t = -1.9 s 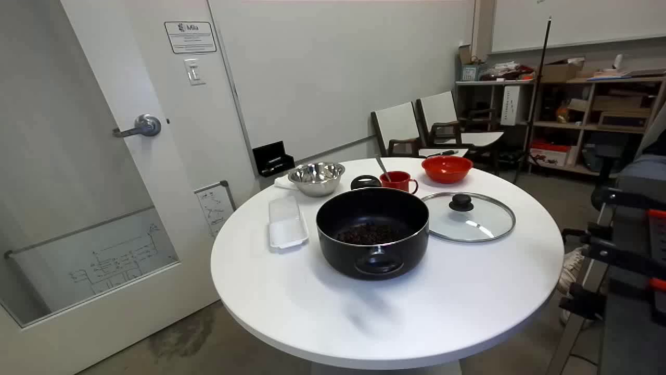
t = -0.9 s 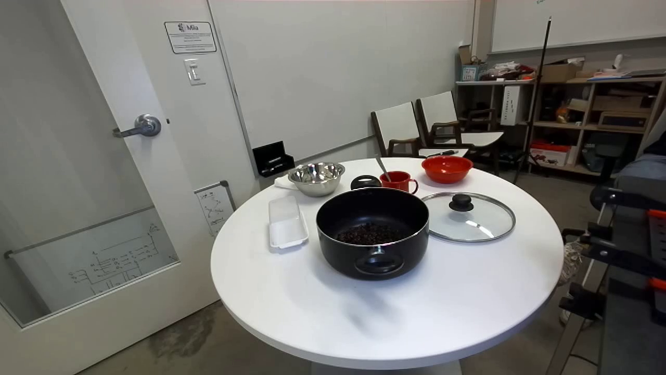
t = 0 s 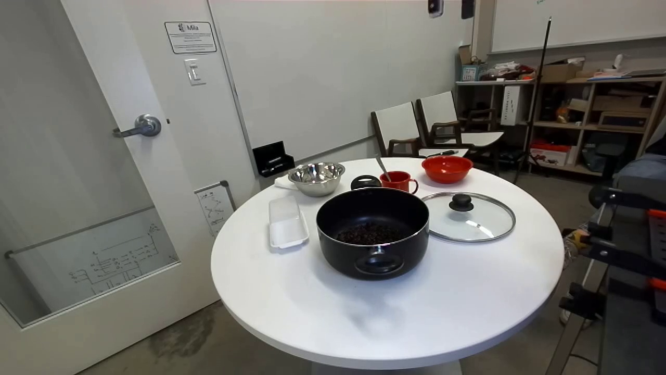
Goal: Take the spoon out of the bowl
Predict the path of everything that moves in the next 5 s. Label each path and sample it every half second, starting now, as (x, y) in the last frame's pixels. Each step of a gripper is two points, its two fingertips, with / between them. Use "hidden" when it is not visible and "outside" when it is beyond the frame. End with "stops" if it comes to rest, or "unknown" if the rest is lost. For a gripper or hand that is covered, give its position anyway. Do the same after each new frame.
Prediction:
gripper: (467, 17)/(438, 17) (429, 78)/(395, 85) (416, 98)/(381, 108) (414, 113)/(379, 120) (412, 114)/(376, 121) (386, 125)/(354, 124) (370, 136)/(347, 126) (379, 131)/(364, 122) (383, 141)/(373, 135) (384, 150)/(374, 144) (384, 150)/(371, 148)

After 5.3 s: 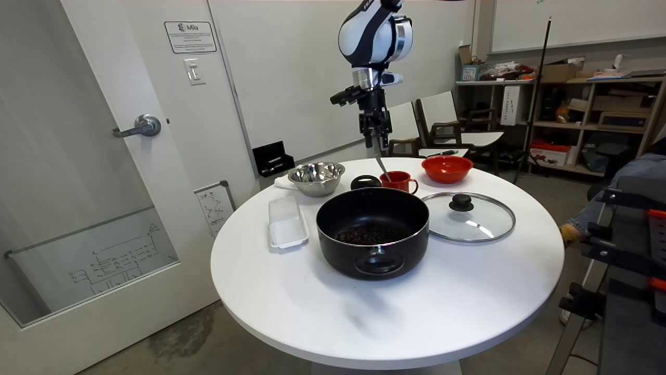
gripper: (386, 150)/(371, 148) (384, 155)/(370, 152) (384, 155)/(370, 151) (386, 159)/(373, 155) (386, 162)/(373, 157) (388, 164)/(374, 160) (388, 165)/(375, 162) (387, 164)/(374, 161) (389, 165)/(376, 163) (392, 164)/(379, 164) (394, 164)/(381, 165)

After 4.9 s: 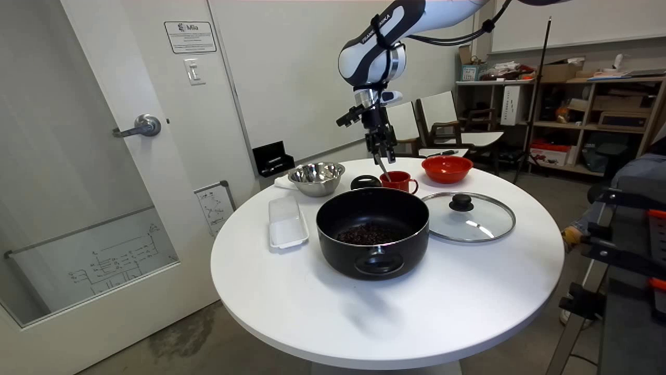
metal spoon: (387, 176) (388, 176) (389, 176) (387, 174) (380, 163) (378, 148) (379, 135) (384, 135) (393, 143) (402, 152) (410, 162)
gripper: (394, 164)/(381, 165) (391, 166)/(384, 167) (388, 166)/(387, 166) (387, 164)/(386, 164) (375, 148)/(374, 148) (370, 128)/(369, 128) (366, 112)/(366, 112) (378, 119)/(378, 119) (387, 126)/(387, 125) (397, 135)/(397, 135) (404, 147)/(404, 147)

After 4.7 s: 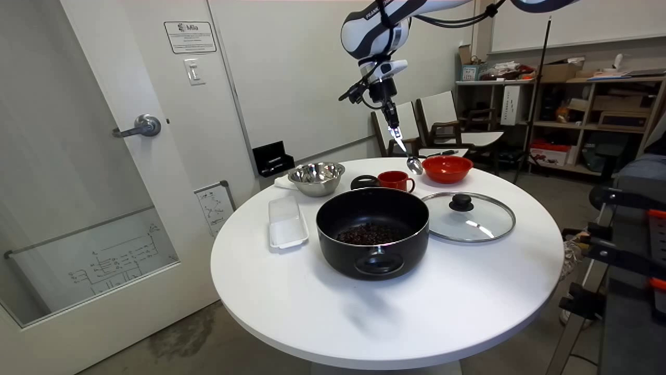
metal spoon: (407, 156) (413, 166) (424, 171) (430, 173) (436, 176) (439, 177) (439, 177) (436, 176) (434, 183) (432, 189) (432, 189)
gripper: (401, 140)/(401, 140) (406, 151)/(406, 151) (415, 155)/(415, 155) (422, 157)/(421, 157) (425, 160)/(425, 160) (428, 162)/(428, 162) (426, 162)/(426, 162) (425, 162)/(425, 162) (426, 163)/(425, 163) (430, 169)/(426, 168) (414, 157)/(410, 155)

